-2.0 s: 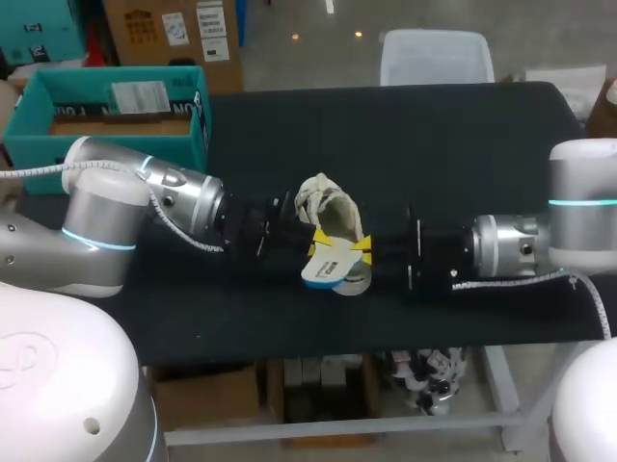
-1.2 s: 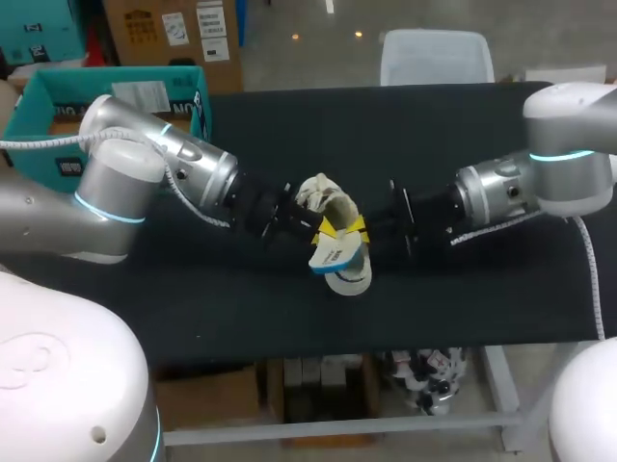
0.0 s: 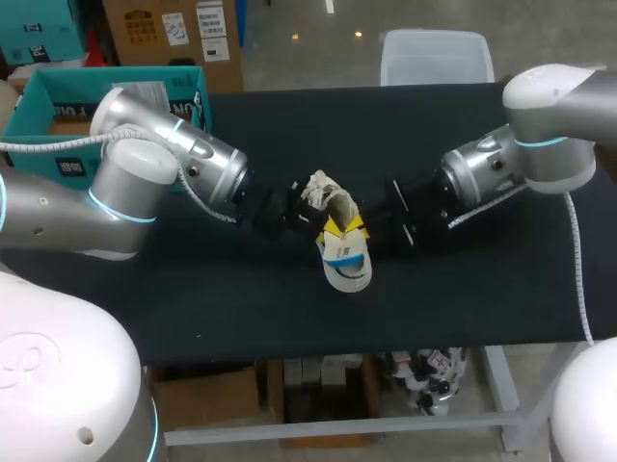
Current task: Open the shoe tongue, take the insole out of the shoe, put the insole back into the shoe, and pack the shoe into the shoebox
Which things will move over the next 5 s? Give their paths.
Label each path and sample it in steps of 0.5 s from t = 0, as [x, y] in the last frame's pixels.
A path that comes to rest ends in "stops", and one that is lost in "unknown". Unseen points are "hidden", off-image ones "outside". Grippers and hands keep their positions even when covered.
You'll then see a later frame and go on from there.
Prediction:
robot's right gripper: [353, 234] [362, 239] [365, 243] [363, 243] [360, 241] [357, 239] [362, 240] [361, 246] [361, 245] [362, 241] [359, 237]

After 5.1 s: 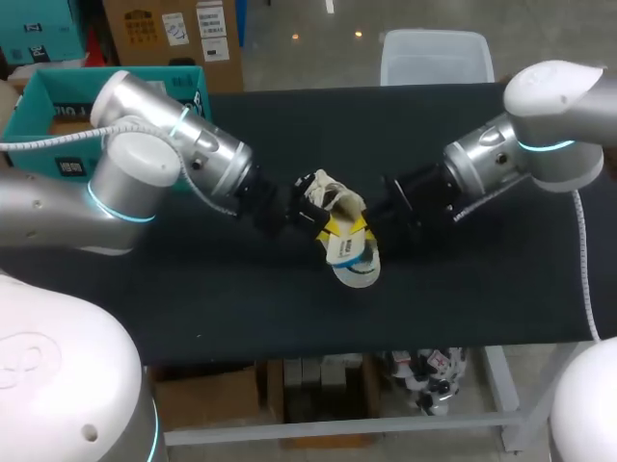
robot's left gripper: [334, 231] [341, 234] [343, 235] stops
robot's right gripper: [358, 235] [360, 236] [362, 237] [372, 245] [369, 241] [364, 236] [364, 236] [375, 242] [374, 243] [370, 241] [365, 235]

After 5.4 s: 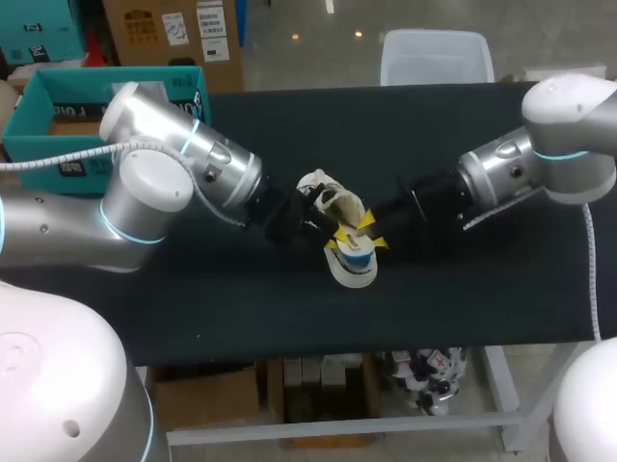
robot's left gripper: [342, 239] [343, 241] [344, 241] [343, 243] [343, 240] [346, 241] [345, 241] [335, 231] [292, 213] [286, 205] [286, 200]
robot's right gripper: [368, 236] [374, 244] [373, 244] [370, 241] [367, 235] [373, 245] [367, 250] [365, 251] [361, 255] stops

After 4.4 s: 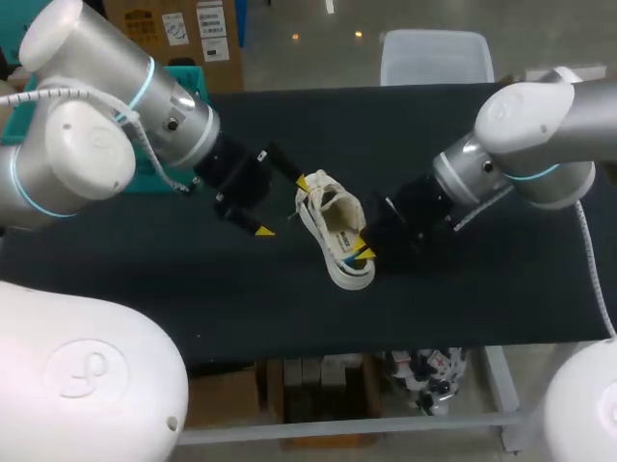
robot's left gripper: [285, 205] [289, 202] [279, 199] [251, 200] [256, 187] [254, 194] [243, 198] [246, 192] [261, 194] [287, 204] [303, 215]
robot's right gripper: [361, 253] [360, 256] [362, 249] [364, 247] [357, 244] [357, 252] [350, 253] [366, 236] [397, 224] [408, 209] [424, 203]

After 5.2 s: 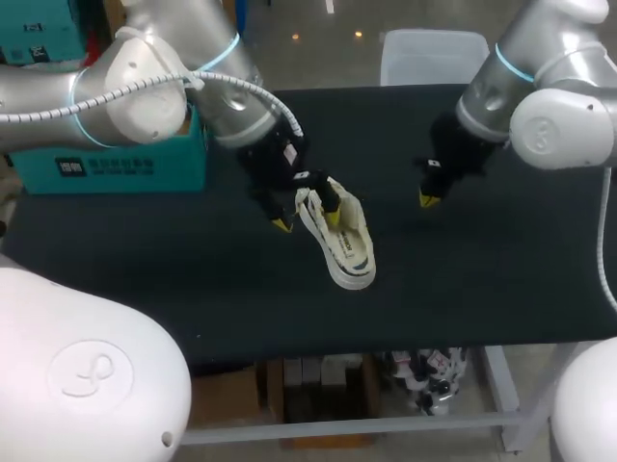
canvas sneaker: [335, 229] [335, 229] [335, 229] [335, 229] [331, 224] [311, 205] [291, 185] [256, 157] [198, 116] [141, 75] [118, 86]
white and blue insole: [338, 230] [338, 230] [338, 230] [338, 230] [334, 225] [312, 207] [289, 188] [252, 161] [192, 122] [132, 83] [110, 93]
robot's left gripper: [308, 218] [311, 228] [315, 223] [319, 215] [320, 212] [302, 192] [282, 169] [248, 131] [189, 80] [132, 36] [108, 58]
robot's right gripper: [428, 200] [433, 191] [426, 188] [426, 187] [412, 180] [411, 167] [422, 163] [413, 174] [407, 176] stops

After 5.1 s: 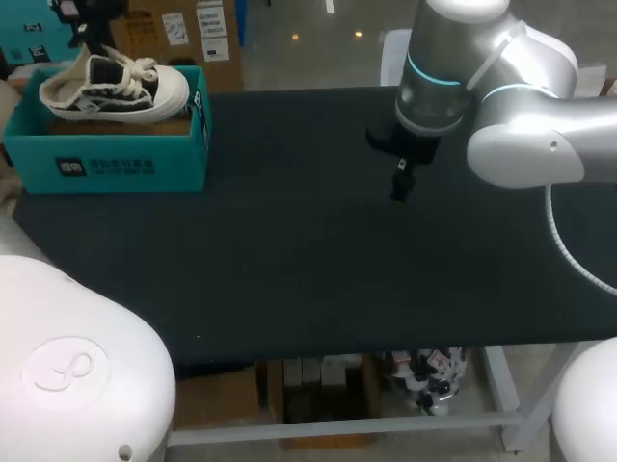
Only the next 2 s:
canvas sneaker: [115, 90] [122, 113] [128, 126] stops
white and blue insole: [108, 97] [117, 119] [122, 132] stops
robot's left gripper: [111, 64] [121, 90] [126, 92] [134, 66] [157, 50]

